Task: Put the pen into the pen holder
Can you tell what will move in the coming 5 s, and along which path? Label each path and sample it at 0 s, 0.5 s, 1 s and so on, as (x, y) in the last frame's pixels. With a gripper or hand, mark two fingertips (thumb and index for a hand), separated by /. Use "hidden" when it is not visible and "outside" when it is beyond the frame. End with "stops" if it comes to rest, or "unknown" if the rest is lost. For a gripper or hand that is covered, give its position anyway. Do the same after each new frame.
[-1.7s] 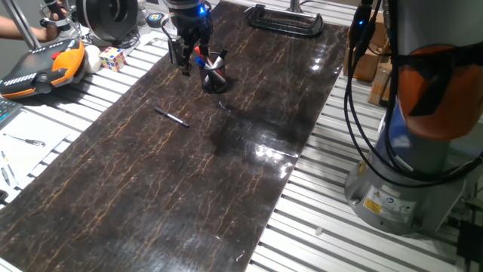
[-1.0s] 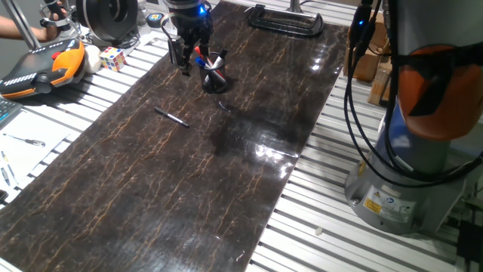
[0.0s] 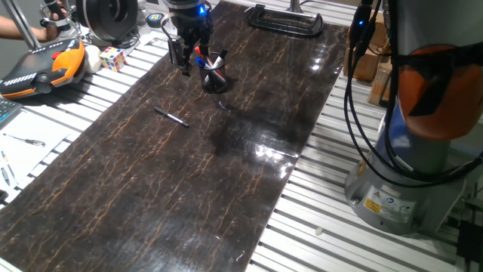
gripper: (187, 73)/(206, 54) (192, 74)/(203, 58) (198, 70)/(200, 65) (199, 67)/(199, 67) (199, 68)/(199, 68) (198, 68)/(198, 68) (198, 68)/(198, 68) (192, 70)/(193, 69) (177, 81)/(182, 76) (164, 90)/(170, 82) (158, 96)/(167, 87)

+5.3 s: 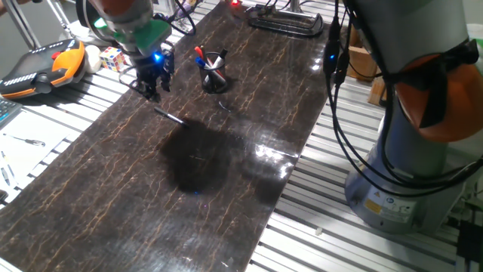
black and silver pen: (171, 117) (171, 117) (171, 117) (171, 117) (171, 117) (171, 117) (171, 117) (171, 117) (171, 120) (168, 117) (164, 105)
gripper: (158, 98)/(166, 89) (159, 102)/(167, 93) (162, 107)/(170, 98) (166, 114)/(174, 105) (170, 117)/(177, 108) (173, 120)/(180, 112) (175, 123)/(181, 116) (176, 123)/(180, 118) (177, 122)/(179, 120) (175, 118)/(176, 117) (171, 107)/(172, 106)

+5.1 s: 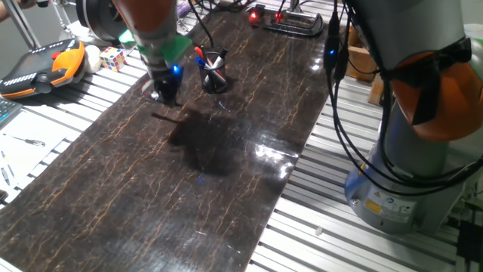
black and silver pen: (163, 102) (166, 91) (171, 82) (174, 78) (175, 77) (173, 78) (174, 78) (174, 78) (180, 62) (189, 47) (202, 41)
human hand: outside outside outside outside outside outside outside (26, 11)/(30, 2) (28, 8)/(32, 1) (32, 5)/(37, 0) (39, 4)/(43, 0)
gripper: (171, 104)/(171, 103) (173, 89)/(174, 88) (179, 79)/(180, 78) (184, 72)/(184, 71) (182, 70)/(182, 69) (180, 71)/(180, 69) (180, 70)/(181, 69) (180, 70)/(181, 69) (185, 57)/(185, 56) (193, 34)/(193, 32) (207, 28)/(207, 27)

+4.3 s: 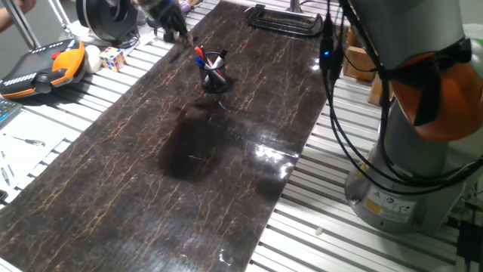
black and silver pen: (184, 50) (197, 44) (209, 37) (216, 37) (217, 41) (218, 46) (219, 50) (217, 55) (216, 62) stops
human hand: (29, 5)/(34, 0) (36, 4)/(41, 0) (43, 3)/(47, 0) (47, 4)/(52, 0) (49, 6)/(54, 0) (48, 7)/(54, 1) (48, 8)/(54, 3) (47, 10)/(54, 4) (46, 12)/(53, 5) (40, 12)/(46, 5) (32, 11)/(35, 3)
gripper: (189, 41)/(189, 40) (201, 29)/(202, 28) (216, 26)/(216, 24) (222, 27)/(222, 26) (223, 31)/(223, 30) (222, 36)/(222, 35) (222, 42)/(222, 41) (220, 46)/(220, 45) (217, 50)/(217, 50) (214, 49)/(214, 49) (205, 46)/(205, 45)

